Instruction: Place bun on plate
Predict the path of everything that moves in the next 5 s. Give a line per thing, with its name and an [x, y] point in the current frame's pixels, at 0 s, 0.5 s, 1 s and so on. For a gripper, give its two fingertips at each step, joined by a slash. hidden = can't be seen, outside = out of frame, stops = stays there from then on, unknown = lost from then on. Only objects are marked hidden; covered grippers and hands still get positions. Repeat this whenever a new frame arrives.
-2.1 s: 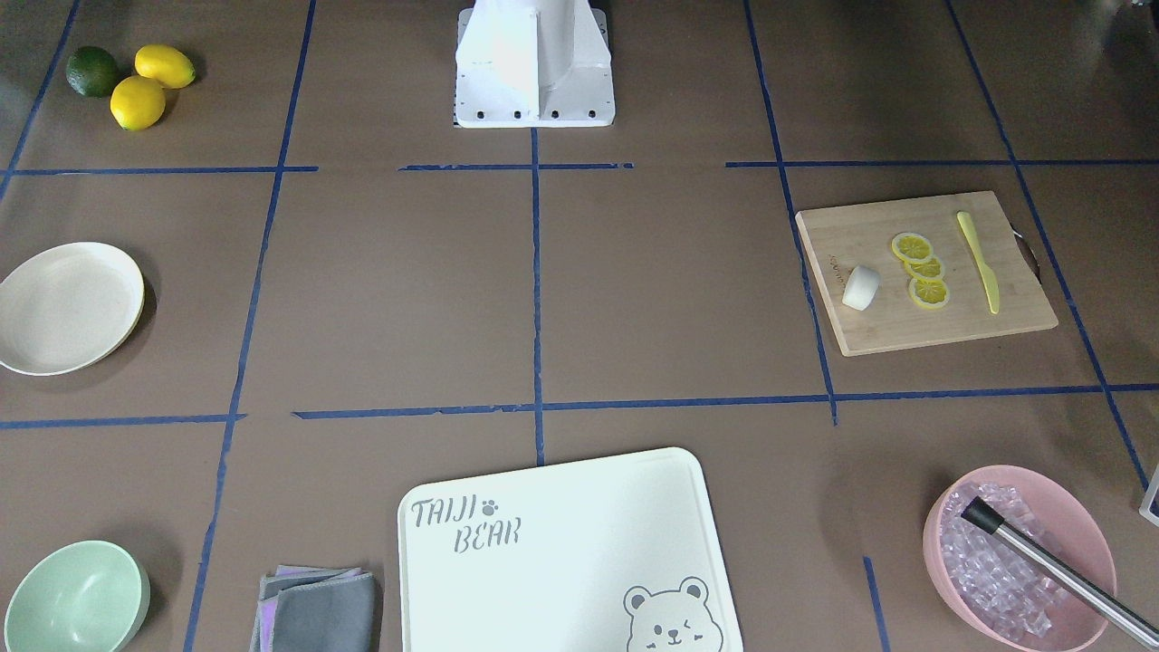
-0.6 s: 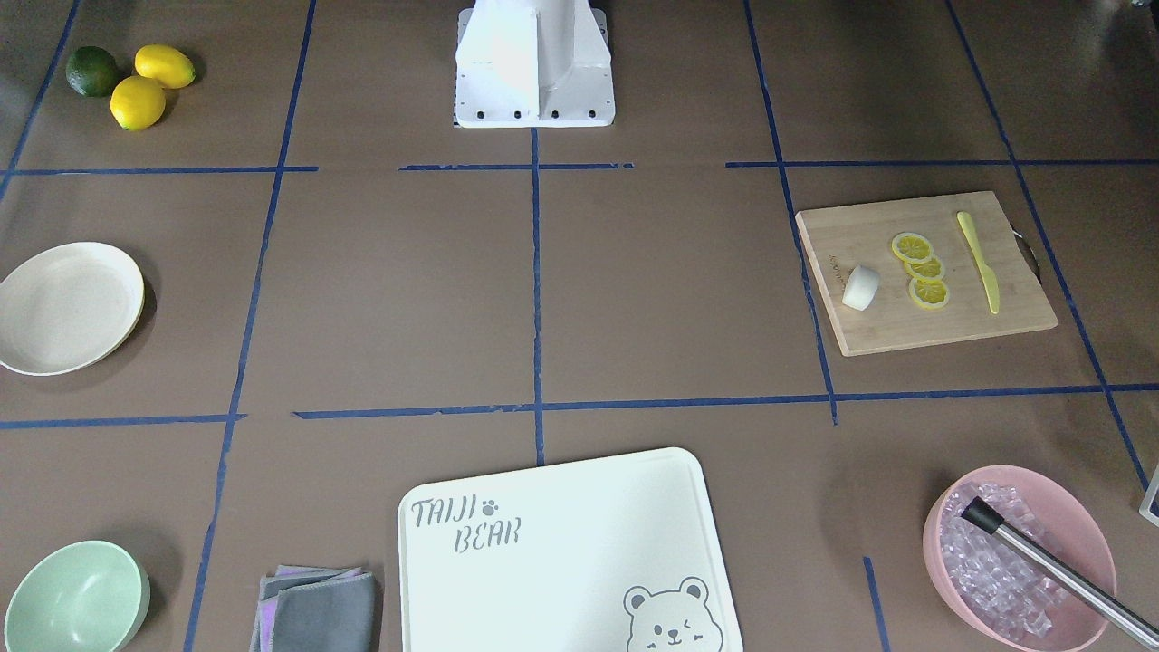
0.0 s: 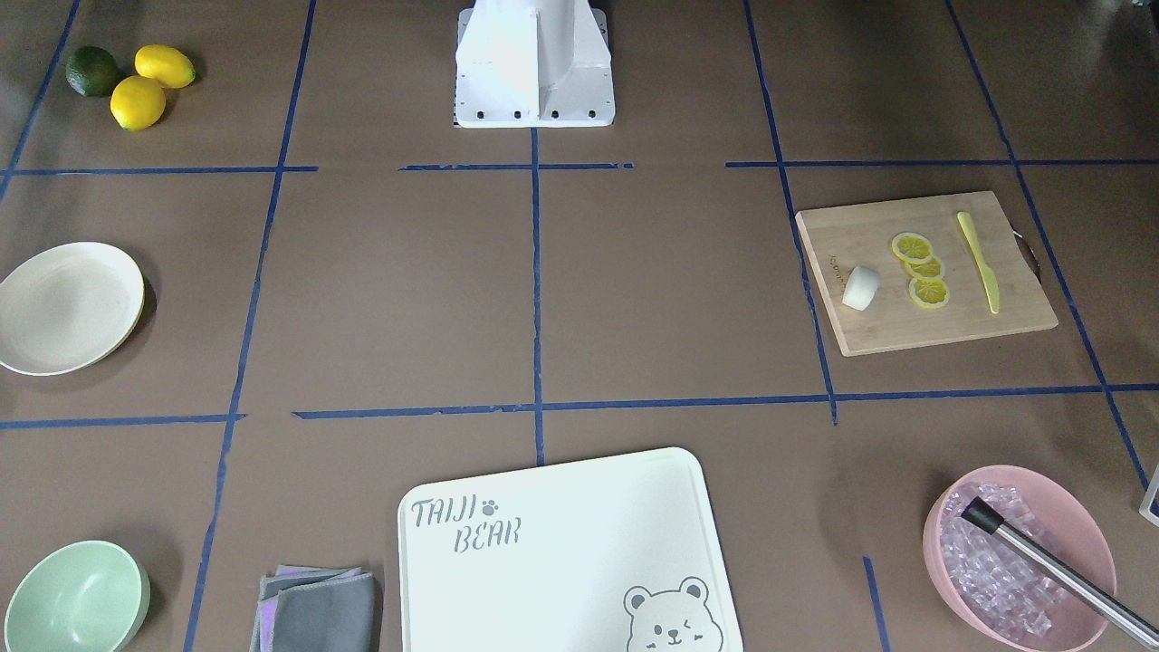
round white plate: [67, 308] [67, 308] [67, 308] [67, 308] [68, 308] [79, 310] [118, 316] [157, 323] [343, 338] [464, 330] [528, 308]
robot's right gripper: outside outside [5, 303]/outside [14, 303]/outside [7, 306]/outside outside outside [56, 310]/[54, 310] [272, 331]/[270, 331] [433, 312]/[431, 312] [461, 294]/[458, 293]

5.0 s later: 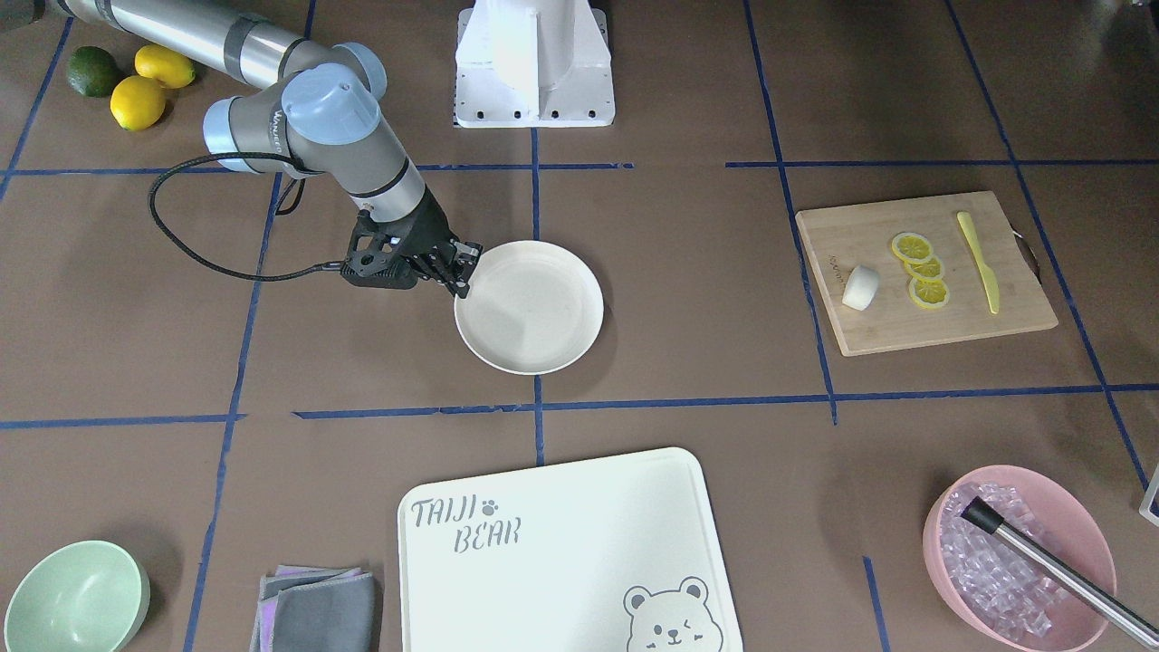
robot's left gripper: outside outside outside outside [1090, 235]/[1025, 230] [953, 256]/[892, 255] [894, 271]/[834, 273] [892, 280]/[833, 282] [887, 288]/[829, 289] [880, 290]/[835, 291] [873, 291]/[845, 292]
robot's right gripper: [461, 293]/[459, 293] [468, 287]/[463, 287] [482, 280]/[436, 276] [442, 291]/[379, 284] [353, 301]/[279, 298] [211, 308]/[128, 314] [77, 302]/outside [41, 296]/outside [34, 296]/outside stops

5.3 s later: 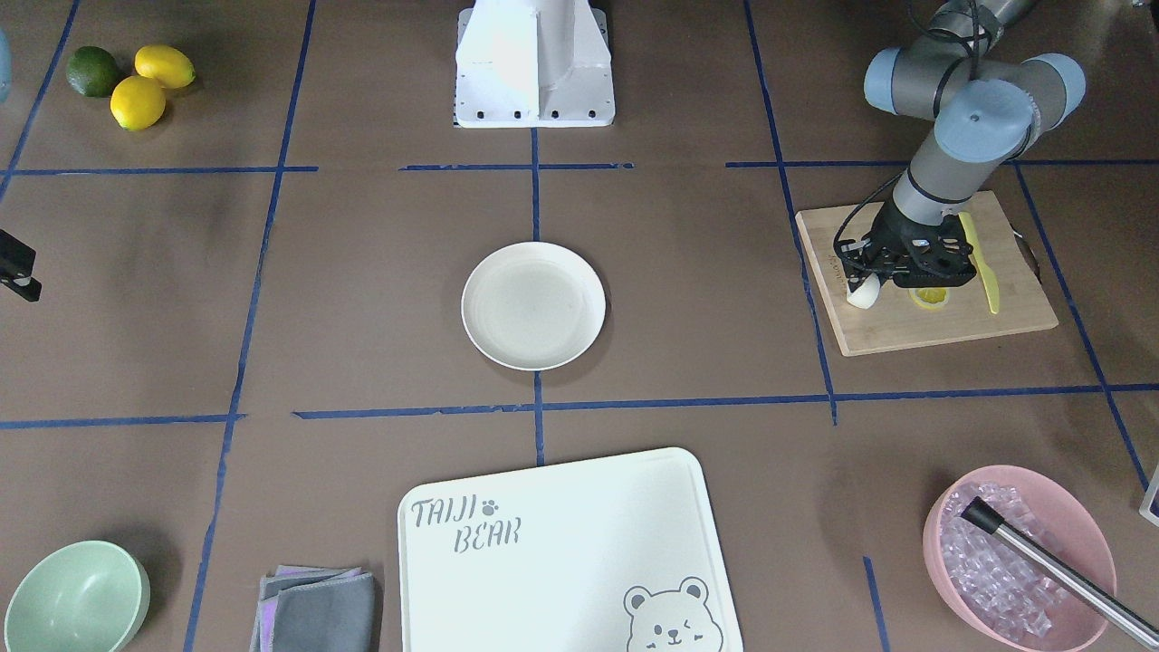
small white bun: [864, 290] [778, 286] [692, 283] [606, 279] [581, 286] [560, 294] [539, 302] stops
robot's left gripper: [872, 289]/[850, 290] [857, 280]/[840, 280] [782, 269]/[763, 271] [623, 274]/[604, 278] [548, 292]/[529, 296] [540, 302]/[522, 306] [545, 302]/[523, 307] [558, 299]/[515, 309] [568, 295]/[506, 309] [606, 281]/[540, 294] [790, 244]/[717, 249]
robot's right gripper: [34, 295]/outside [25, 293]/outside outside outside outside outside outside outside outside outside outside

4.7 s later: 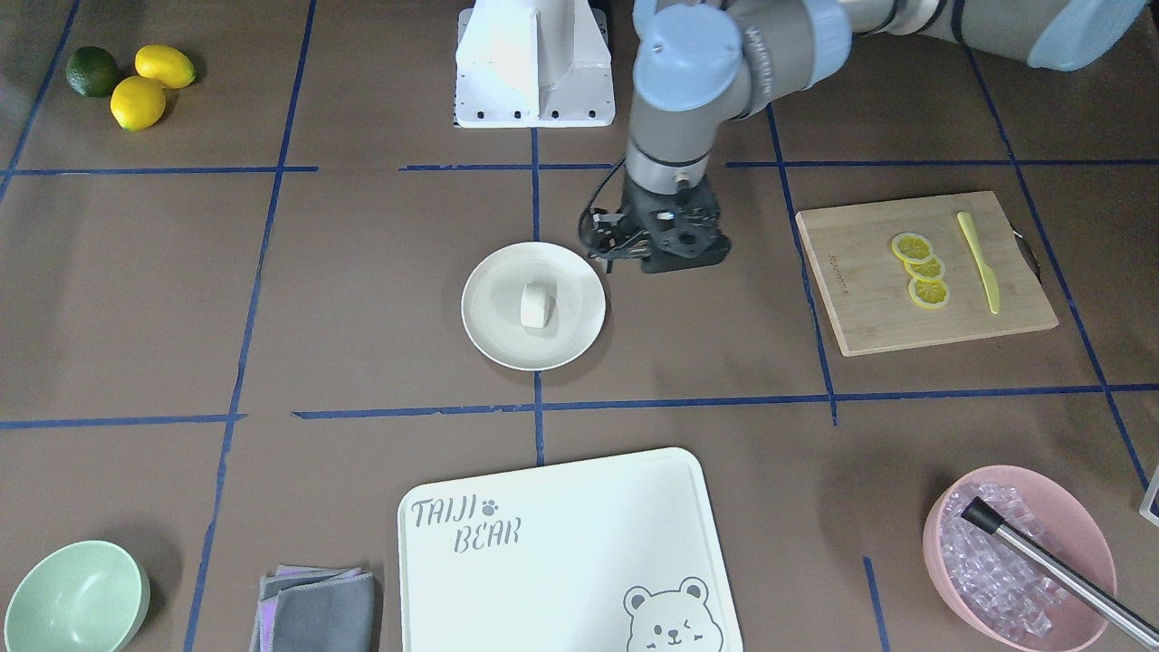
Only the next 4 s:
robot's left gripper: [675, 261]/[607, 271] [894, 238]/[817, 240] [1131, 223]/[1048, 220] outside outside stops

